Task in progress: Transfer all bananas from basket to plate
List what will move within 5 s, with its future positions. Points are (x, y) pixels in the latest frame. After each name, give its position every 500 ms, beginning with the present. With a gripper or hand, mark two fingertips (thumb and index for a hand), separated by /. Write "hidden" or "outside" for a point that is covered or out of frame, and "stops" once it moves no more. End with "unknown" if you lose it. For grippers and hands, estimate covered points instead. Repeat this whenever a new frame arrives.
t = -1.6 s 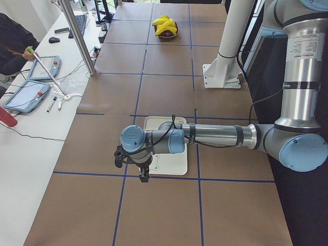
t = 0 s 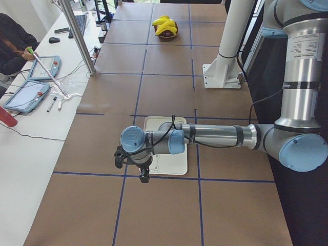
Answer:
robot's right gripper: (162, 0)/outside (162, 0)/outside (162, 0)/outside outside (159, 1)/outside (159, 6)/(159, 3) (157, 11)/(159, 7) (159, 15)/(160, 12) (162, 19)/(162, 16) (164, 20)/(164, 17) (165, 22)/(165, 19)

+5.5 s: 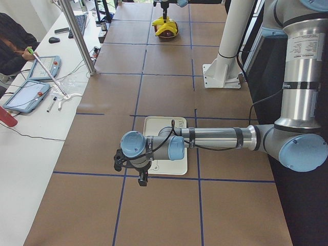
yellow banana: (161, 22) (161, 22) (161, 22) (161, 22) (161, 21) (162, 19) (162, 15) (161, 11) (161, 7) (161, 14) (161, 21)
robot's left gripper: (146, 181)/(148, 162) (146, 181)/(148, 162) (146, 181)/(148, 162) (146, 180)/(148, 161) (146, 180)/(148, 161) (146, 179)/(148, 161) (146, 178)/(148, 159) (146, 176)/(148, 158) (146, 176)/(148, 158) (143, 171)/(145, 152) (134, 147)/(136, 129)
robot's right gripper: (165, 22)/(166, 19) (165, 23)/(166, 19) (165, 23)/(165, 20) (165, 23)/(165, 21) (165, 22)/(165, 20) (165, 20)/(166, 18) (165, 16)/(166, 14) (164, 12)/(164, 10) (162, 7)/(163, 5) (158, 5)/(158, 4) (161, 17)/(161, 17)

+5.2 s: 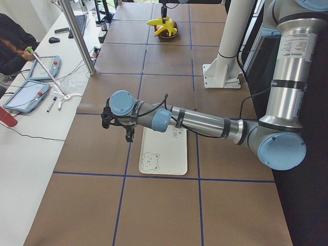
yellow banana: (160, 24) (163, 31) (166, 37) (169, 44) (170, 45) (170, 45) (170, 45) (170, 45) (171, 44) (170, 45) (166, 60)
robot's left gripper: (133, 137)/(134, 119) (133, 108)/(132, 92) (139, 87)/(138, 72) (143, 69)/(140, 54) (153, 54)/(149, 40) (161, 50)/(157, 37) (164, 49)/(160, 36) (164, 47)/(161, 38) (164, 45)/(162, 40) (163, 46)/(161, 41) (157, 60)/(156, 55)
robot's right gripper: (164, 24)/(163, 24) (171, 36)/(170, 36) (172, 43)/(171, 42) (172, 44)/(171, 44) (172, 44)/(171, 44) (172, 44)/(172, 44) (172, 44)/(172, 44) (173, 44)/(172, 44) (173, 44)/(172, 43) (174, 41)/(173, 40) (172, 36)/(171, 35)

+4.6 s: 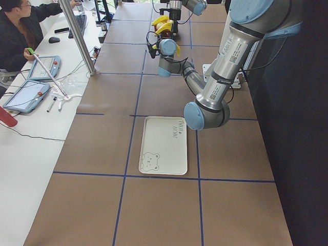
yellow banana: (169, 45) (164, 67) (160, 89) (166, 119) (170, 142) (167, 150) (164, 154) (161, 159) stops
hand on the left: (31, 52)/(37, 56) (31, 52)/(37, 56) (31, 52)/(37, 56) (31, 52)/(37, 56) (31, 52)/(38, 55) (32, 51)/(39, 55) (32, 51)/(39, 55) (32, 51)/(39, 55) (32, 51)/(39, 55) (32, 51)/(39, 55) (23, 45)/(31, 48)
hand on the right: (79, 4)/(81, 3) (74, 5)/(76, 3) (69, 6)/(71, 3) (60, 6)/(62, 3) (41, 10)/(41, 7) (10, 18)/(5, 15) (8, 17)/(3, 13) (6, 15)/(2, 11) (5, 12)/(2, 8) (4, 9)/(2, 5) (10, 19)/(9, 19)
robot's left gripper: (161, 48)/(160, 43) (155, 67)/(154, 62) (152, 91)/(151, 86) (157, 125)/(156, 120) (162, 145)/(161, 139) (159, 150)/(158, 145) (155, 153)/(154, 148) (154, 158)/(153, 148) (153, 158)/(151, 144) (149, 143)/(146, 128) (146, 129)/(145, 114)
robot's right gripper: (174, 39)/(172, 39) (171, 35)/(170, 35) (167, 33)/(167, 32) (165, 33)/(165, 32) (164, 32)/(164, 31) (163, 32)/(164, 31) (163, 32)/(163, 31) (163, 32)/(163, 31) (162, 30)/(162, 29) (159, 25)/(161, 24) (163, 26)/(166, 23)

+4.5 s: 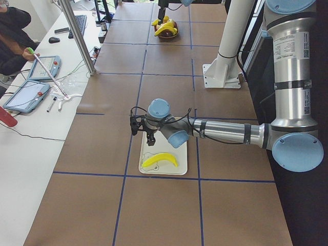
yellow banana: (166, 30) (166, 30) (166, 30) (166, 30) (166, 30) (166, 29) (166, 29) (166, 29) (164, 30) (163, 32) (164, 38)
hand on the left: (32, 51)/(39, 55) (23, 45)/(31, 48) (14, 38)/(24, 41) (8, 34)/(18, 34) (8, 32)/(17, 30) outside outside outside outside outside outside
hand on the right: (4, 9)/(2, 5) (10, 19)/(9, 19) (15, 29)/(17, 33) (19, 34)/(22, 41) (26, 31)/(29, 37) (46, 21)/(50, 24) (67, 11)/(70, 11) (82, 4)/(85, 2) outside outside outside
robot's left gripper: (149, 143)/(146, 128) (147, 129)/(145, 114) (151, 115)/(148, 101) (152, 111)/(150, 97) (152, 110)/(150, 97) (152, 109)/(149, 96) (151, 109)/(148, 95) (151, 109)/(149, 95) (151, 104)/(148, 91) (150, 89)/(146, 76) (153, 73)/(147, 61)
robot's right gripper: (159, 25)/(161, 24) (163, 26)/(166, 23) (165, 26)/(168, 22) (166, 28)/(167, 23) (167, 31)/(167, 24) (168, 32)/(169, 26) (170, 31)/(170, 27) (170, 29)/(170, 26) (169, 25)/(169, 23) (166, 34)/(167, 31) (169, 41)/(170, 38)

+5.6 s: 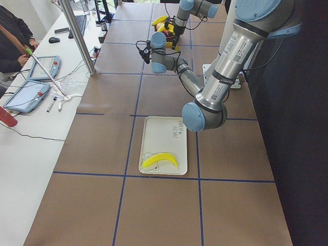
yellow banana: (166, 45) (166, 46) (166, 47) (167, 47) (167, 47) (166, 48) (164, 52) (162, 57) (159, 63) (154, 87) (159, 115)
robot's left gripper: (158, 61)/(151, 50) (162, 55)/(155, 45) (165, 52)/(157, 42) (166, 53)/(158, 42) (164, 50)/(160, 45) (163, 49)/(160, 45) (162, 50)/(160, 46) (159, 52)/(157, 49) (155, 64)/(152, 60) (153, 90)/(150, 87) (160, 122)/(158, 117)
robot's right gripper: (173, 49)/(174, 45) (173, 50)/(174, 47) (173, 50)/(174, 47) (173, 50)/(174, 47) (173, 50)/(174, 47) (173, 49)/(174, 44) (174, 46)/(176, 40) (178, 37)/(180, 32) (179, 30)/(180, 25) (177, 30)/(179, 24) (177, 32)/(179, 26)

